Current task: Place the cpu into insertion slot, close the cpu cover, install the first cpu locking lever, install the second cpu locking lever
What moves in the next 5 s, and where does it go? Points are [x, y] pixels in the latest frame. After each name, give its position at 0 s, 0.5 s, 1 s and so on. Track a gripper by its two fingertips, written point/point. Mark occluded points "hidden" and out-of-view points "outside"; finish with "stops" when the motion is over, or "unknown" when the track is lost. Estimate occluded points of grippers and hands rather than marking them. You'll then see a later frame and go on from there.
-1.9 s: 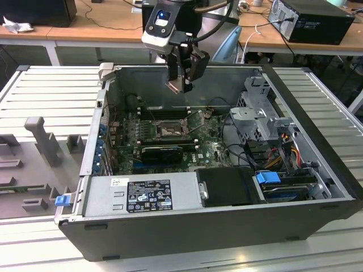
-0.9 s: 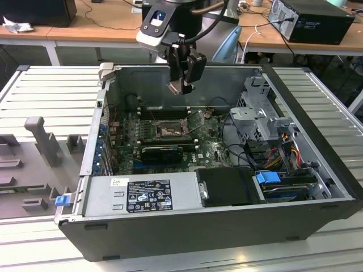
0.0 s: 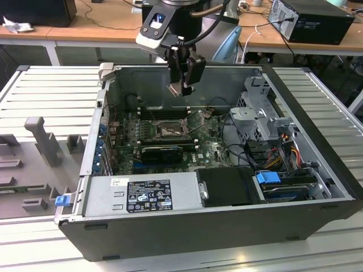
silver CPU chip: [181, 88] [181, 89] [181, 89] [181, 90] [181, 90] [181, 91] [181, 91] [181, 92] [181, 93] [181, 95] [181, 96]
gripper: [185, 96]/[176, 85] [185, 96]/[176, 85] [185, 97]/[176, 86] [185, 98]/[177, 86] [184, 98]/[178, 87] [184, 99]/[178, 87] [184, 99]/[179, 88] [183, 100]/[179, 88] [183, 100]/[179, 88] [182, 102]/[180, 90] [182, 105]/[180, 93]

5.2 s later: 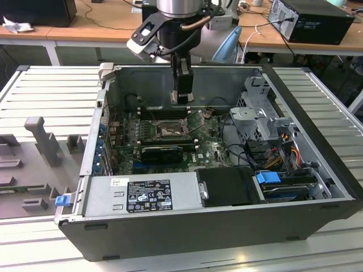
silver CPU chip: [181, 97] [181, 98] [181, 99] [181, 100] [181, 101] [181, 104] [180, 105] [180, 106] [180, 107] [179, 109] [179, 111]
gripper: [182, 105]/[180, 93] [182, 106]/[179, 94] [182, 107]/[179, 95] [182, 108]/[179, 95] [182, 108]/[179, 96] [181, 111]/[179, 99] [181, 113]/[178, 101] [181, 114]/[178, 102] [180, 115]/[178, 103] [180, 116]/[177, 104] [179, 118]/[177, 106]

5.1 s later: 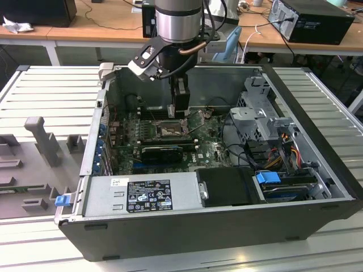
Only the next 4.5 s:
silver CPU chip: [179, 111] [178, 113] [177, 115] [177, 117] [177, 119] [176, 121] [175, 123] [174, 125] [173, 127] [172, 129]
gripper: [179, 119]/[177, 107] [179, 121]/[176, 109] [178, 123]/[176, 111] [178, 124]/[176, 111] [177, 126]/[175, 114] [176, 129]/[174, 117] [175, 131]/[173, 119] [173, 132]/[171, 121] [172, 133]/[171, 122] [172, 135]/[170, 124]

